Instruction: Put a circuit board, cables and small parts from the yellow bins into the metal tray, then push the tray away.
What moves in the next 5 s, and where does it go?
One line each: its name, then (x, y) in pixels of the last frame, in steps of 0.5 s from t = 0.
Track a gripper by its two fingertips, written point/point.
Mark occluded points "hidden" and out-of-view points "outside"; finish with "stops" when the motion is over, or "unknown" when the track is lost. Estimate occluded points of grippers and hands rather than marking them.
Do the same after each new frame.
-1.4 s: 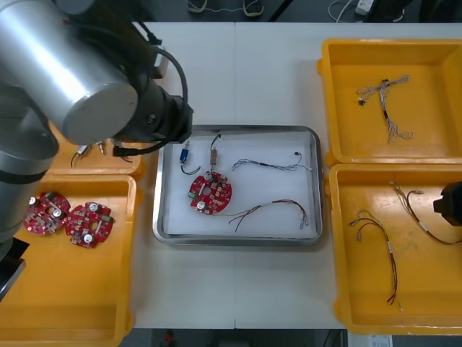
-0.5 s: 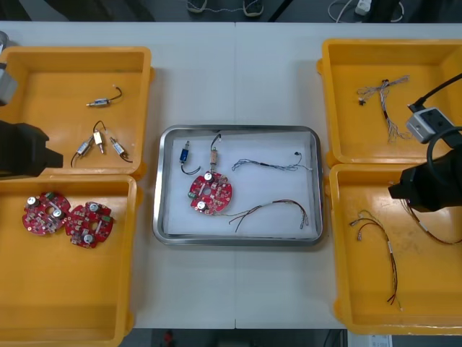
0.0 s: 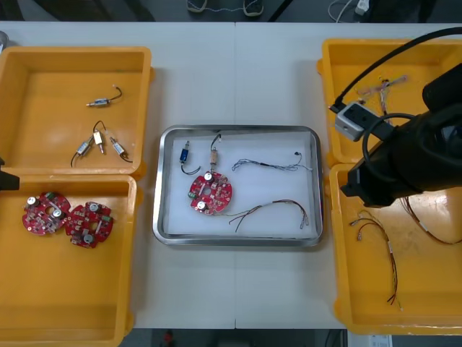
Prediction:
robot's left gripper: (16, 185)/outside (7, 198)/outside stops
robot's right gripper: (345, 191)/(363, 173) (316, 194)/(330, 172) (274, 218)/(283, 191) (249, 240)/(254, 213) (238, 254)/(242, 229) (237, 261)/(239, 236) (237, 254)/(239, 230) (238, 255)/(240, 231) (235, 253)/(237, 230) (236, 245)/(236, 238) (236, 245)/(236, 238)

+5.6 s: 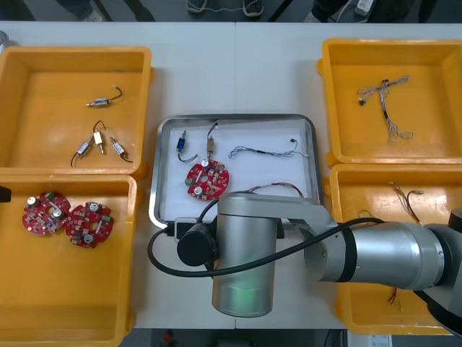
metal tray: (236, 172) (238, 150) (242, 129) (242, 110) (240, 95) (240, 81) (241, 73) (242, 67) stops
robot's right gripper: (233, 229)/(233, 222) (234, 201)/(235, 195) (238, 178)/(238, 172) (240, 155)/(240, 150) (235, 140)/(235, 135) (236, 125)/(236, 120) (239, 113)/(239, 108) (239, 106)/(239, 101) (239, 115)/(242, 94) (228, 127)/(237, 104) (256, 142)/(273, 120)

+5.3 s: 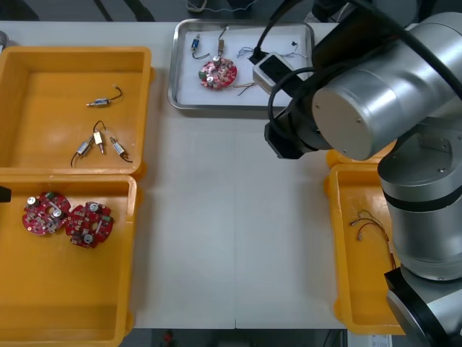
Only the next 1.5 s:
robot's right gripper: (274, 139)/(295, 122) (347, 147)/(372, 137) (405, 171)/(432, 166) (420, 198)/(448, 196)

